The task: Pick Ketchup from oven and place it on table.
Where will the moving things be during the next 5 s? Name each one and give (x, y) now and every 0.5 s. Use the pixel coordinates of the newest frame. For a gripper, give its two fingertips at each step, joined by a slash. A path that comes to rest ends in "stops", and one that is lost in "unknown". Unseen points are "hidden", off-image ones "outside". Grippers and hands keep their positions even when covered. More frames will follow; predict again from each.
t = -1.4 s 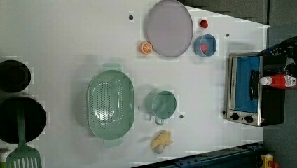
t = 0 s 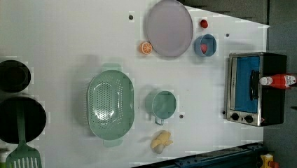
red ketchup bottle: (279, 81) (279, 81) (279, 81) (279, 81) (279, 80) (288, 78) (292, 76) (281, 76) (249, 81) (216, 86) (194, 94)
black robot gripper: (293, 71)/(290, 86) outside (284, 73)/(285, 89) (283, 73)/(284, 89) (282, 74)/(282, 89) outside outside (284, 59)/(292, 78) (249, 68)/(258, 84) (214, 76)/(224, 90) (192, 85)/(202, 98)

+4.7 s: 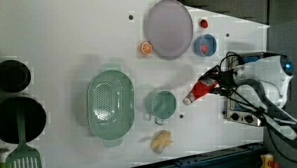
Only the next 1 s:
red ketchup bottle: (202, 89) (193, 95) (191, 95)
black robot gripper: (198, 79)/(209, 92) (200, 78)/(210, 93) (218, 65)/(227, 83)

